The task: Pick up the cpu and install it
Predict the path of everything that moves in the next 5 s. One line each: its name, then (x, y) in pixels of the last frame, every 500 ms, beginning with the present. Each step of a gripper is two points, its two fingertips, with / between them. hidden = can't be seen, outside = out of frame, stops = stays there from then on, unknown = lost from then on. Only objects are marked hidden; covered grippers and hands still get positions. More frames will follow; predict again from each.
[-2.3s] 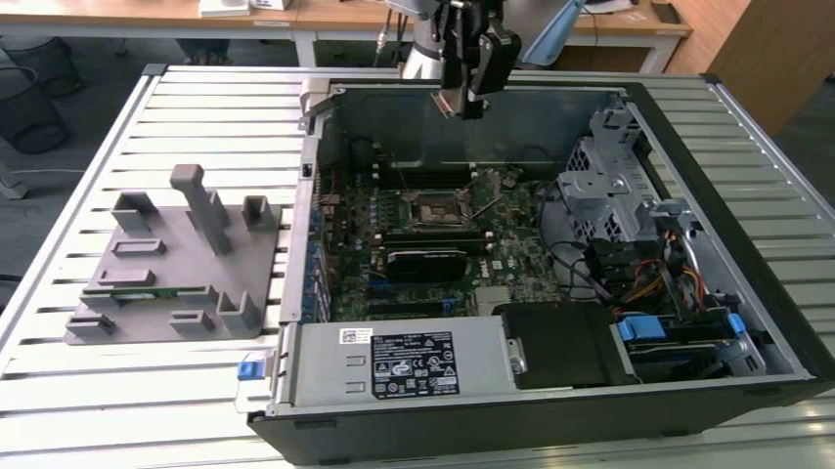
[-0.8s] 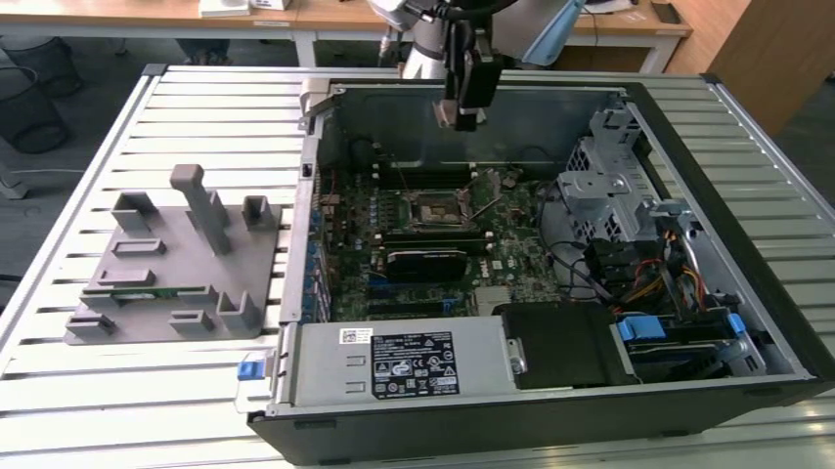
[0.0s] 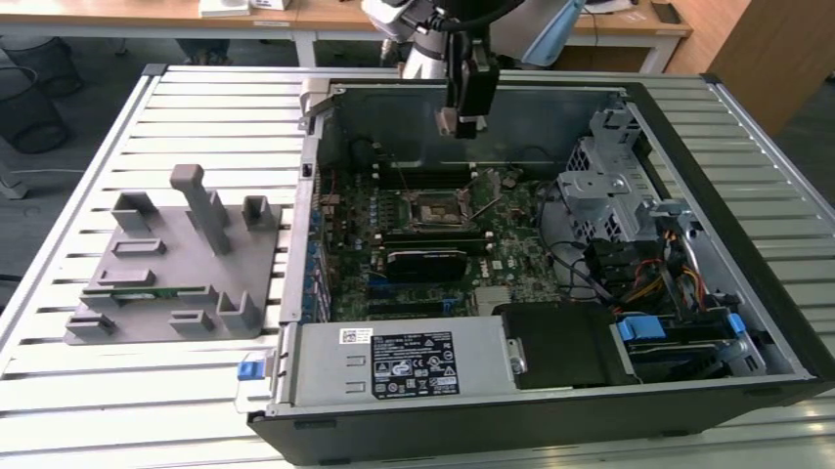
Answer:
silver square CPU: (461, 121) (459, 124) (458, 128) (457, 133) (454, 138) (453, 142) (453, 146) (451, 152) (450, 157) (449, 160) (448, 163)
gripper: (464, 142)/(456, 117) (462, 145)/(455, 121) (461, 146)/(453, 121) (459, 152)/(452, 127) (456, 158)/(449, 133) (454, 161)/(448, 136) (454, 165)/(447, 140) (452, 170)/(447, 145) (451, 176)/(446, 151) (450, 180)/(445, 155) (450, 183)/(445, 158)

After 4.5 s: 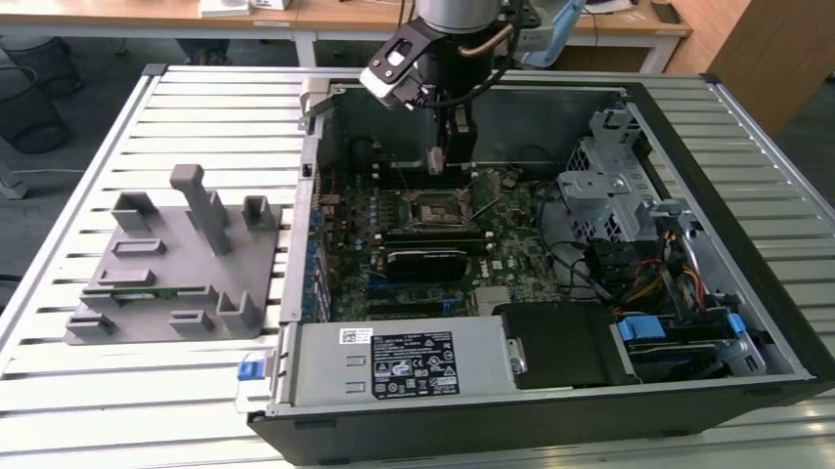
silver square CPU: (449, 160) (448, 163) (447, 166) (447, 169) (447, 173) (446, 176) (445, 179) (445, 183) (444, 188) (444, 191) (444, 196)
gripper: (450, 180)/(445, 155) (450, 183)/(445, 158) (450, 185)/(445, 160) (449, 189)/(444, 164) (448, 193)/(443, 168) (448, 195)/(443, 171) (447, 199)/(443, 174) (447, 203)/(442, 178) (446, 207)/(441, 183) (445, 211)/(441, 187) (445, 214)/(440, 190)

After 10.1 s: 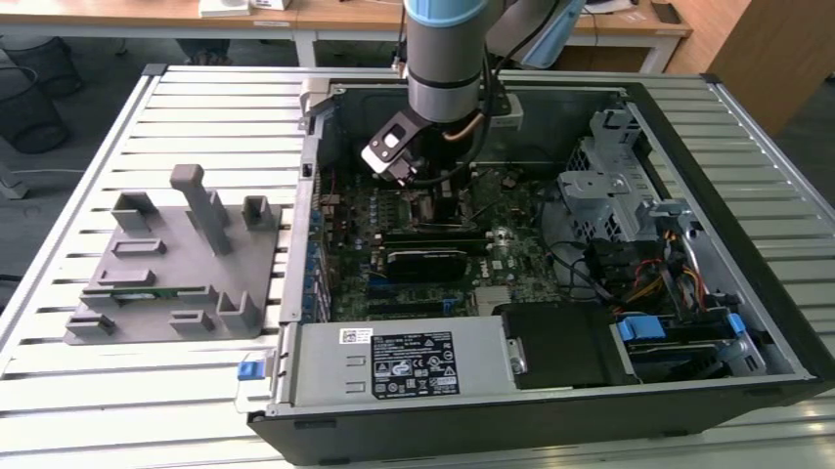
gripper: (439, 227)/(436, 203) (439, 227)/(436, 204) (439, 227)/(436, 204) (439, 227)/(436, 203) (439, 229)/(436, 202) (440, 226)/(436, 199) (440, 222)/(436, 195) (440, 215)/(437, 197) (440, 209)/(438, 201) (439, 204)/(439, 203) (440, 200)/(440, 200)

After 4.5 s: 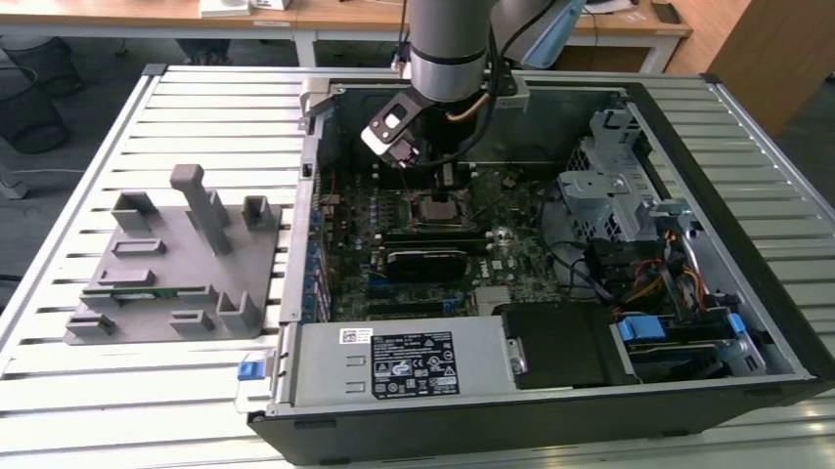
gripper: (439, 204)/(439, 203) (440, 200)/(440, 200) (440, 197)/(440, 197) (440, 194)/(440, 194) (441, 190)/(441, 189) (442, 185)/(442, 185) stops

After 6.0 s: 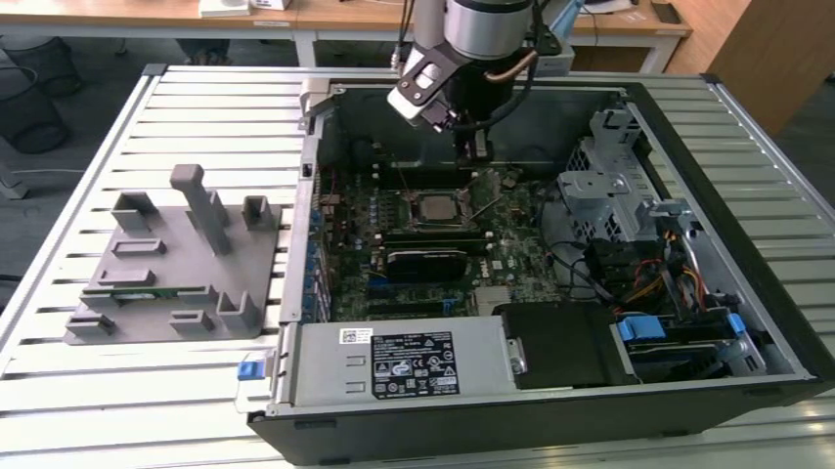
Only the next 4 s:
gripper: (462, 182)/(462, 181) (468, 182)/(468, 182) (474, 182)/(474, 182) (479, 181)/(479, 180) (483, 180)/(483, 180) (489, 180)/(489, 180) (494, 180)/(494, 179) (500, 180)/(500, 180) (503, 180)/(503, 180)

